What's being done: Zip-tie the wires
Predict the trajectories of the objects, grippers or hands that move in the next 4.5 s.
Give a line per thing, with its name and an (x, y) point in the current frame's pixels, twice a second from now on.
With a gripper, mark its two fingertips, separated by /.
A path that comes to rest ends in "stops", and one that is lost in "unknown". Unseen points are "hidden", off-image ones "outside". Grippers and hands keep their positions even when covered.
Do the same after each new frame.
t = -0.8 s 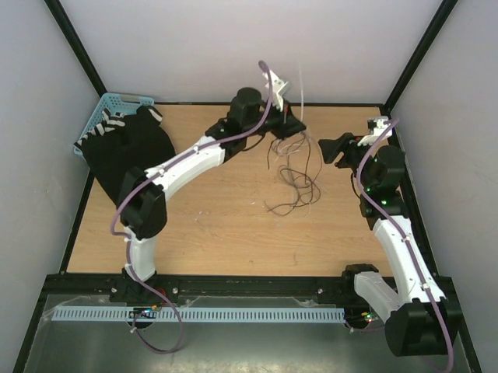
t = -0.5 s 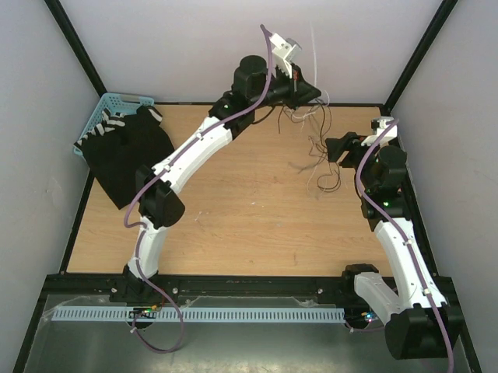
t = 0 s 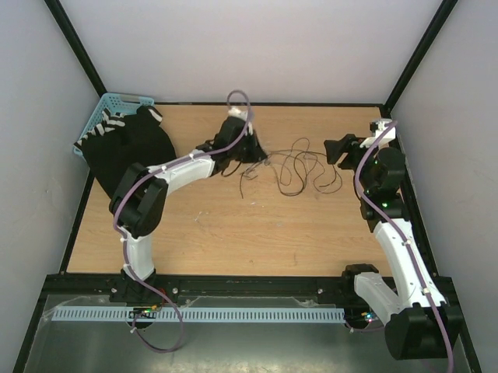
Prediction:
wire bundle with white zip tie: (293, 166) (288, 169) (278, 172) (276, 173) stops
robot's left gripper: (267, 156)/(267, 156) (252, 166)/(252, 166) (238, 180)/(239, 180) (231, 178)/(241, 175) (204, 185)/(222, 181) (166, 179)/(192, 175) (140, 187)/(168, 181) (126, 197)/(154, 189) (147, 185)/(173, 186) (144, 172)/(170, 172)
robot's right gripper: (327, 141)/(344, 141) (322, 145)/(339, 144) (316, 150)/(332, 149) (314, 149)/(332, 148) (312, 150)/(331, 149) (316, 184)/(338, 183) (322, 183)/(346, 182) stops

